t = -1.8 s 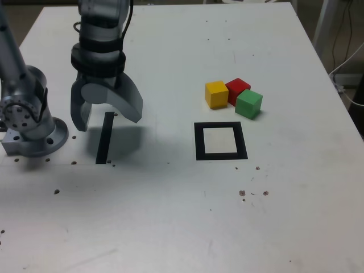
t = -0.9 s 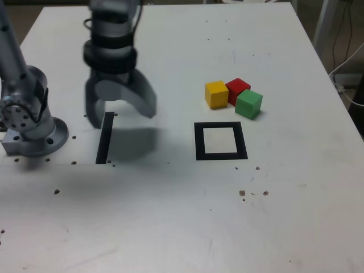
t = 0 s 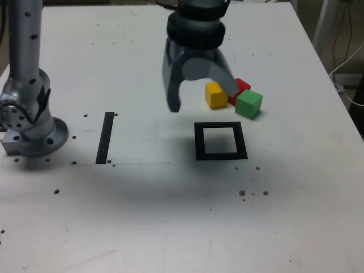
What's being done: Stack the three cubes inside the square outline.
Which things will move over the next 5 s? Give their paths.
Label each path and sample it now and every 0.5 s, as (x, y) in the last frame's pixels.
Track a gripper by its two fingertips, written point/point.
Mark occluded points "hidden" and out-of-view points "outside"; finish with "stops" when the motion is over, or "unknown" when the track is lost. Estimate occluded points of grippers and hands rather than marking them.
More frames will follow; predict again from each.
red cube: (238, 92) (238, 92) (238, 92) (238, 92) (239, 91) (240, 90) (242, 86) (243, 82) (235, 78) (224, 88) (219, 110)
yellow cube: (217, 94) (217, 94) (214, 92) (211, 89) (209, 86) (206, 83) stops
gripper: (227, 107)/(177, 104) (254, 99)/(208, 100) (268, 96)/(228, 99) (269, 99)/(231, 102) (265, 96)/(229, 99) (251, 101)/(231, 103) (241, 100)/(233, 100) (241, 97)/(233, 98) (240, 80)/(231, 81) (220, 100)/(210, 99) (218, 122)/(208, 121)

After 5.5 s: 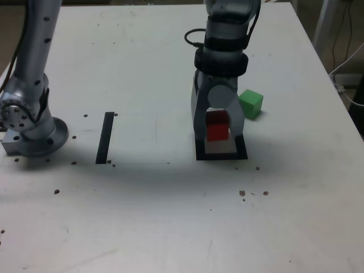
red cube: (217, 126) (220, 134) stops
yellow cube: hidden (205, 82) (205, 82) (205, 82) (205, 82) (206, 82) (204, 83) (201, 84) (200, 82) (198, 77) (207, 85)
gripper: (218, 136)/(207, 136) (223, 144)/(209, 143) (251, 148)/(204, 144) (241, 111)/(195, 112) (225, 82)/(185, 88) (224, 80)/(190, 86) (216, 93)/(190, 96) (201, 96)/(193, 97) (201, 95)/(193, 96) (200, 89)/(190, 89) (210, 100)/(198, 98)

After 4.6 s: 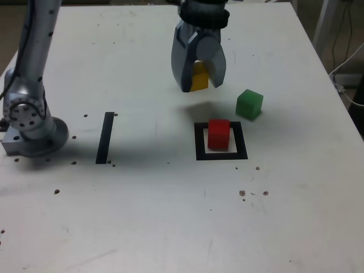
yellow cube: (197, 76) (209, 88) (217, 104) (219, 110) (221, 114) stops
gripper: (199, 90)/(189, 90) (211, 102)/(199, 101) (217, 118)/(205, 116) (221, 125)/(209, 123) (221, 129)/(209, 126) (249, 136)/(206, 125) (253, 136)/(205, 124) (244, 98)/(197, 88) (259, 98)/(214, 82) (265, 107)/(225, 91) (264, 120)/(235, 107)

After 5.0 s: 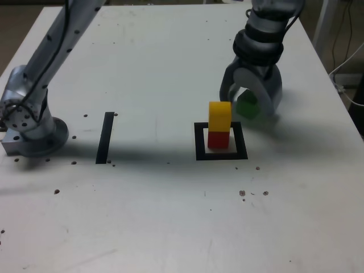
green cube: (249, 104) (247, 104) (246, 105) (250, 79) (231, 65) (227, 79) (223, 92) (222, 98) stops
gripper: (264, 120)/(235, 107) (248, 115)/(237, 110) (248, 114)/(239, 109) (252, 89)/(243, 86) (234, 77)/(223, 75) (212, 97)/(200, 95) (220, 105)/(208, 103) (253, 114)/(212, 107) (260, 115)/(207, 105) (240, 79)/(185, 74) (173, 91)/(122, 83)

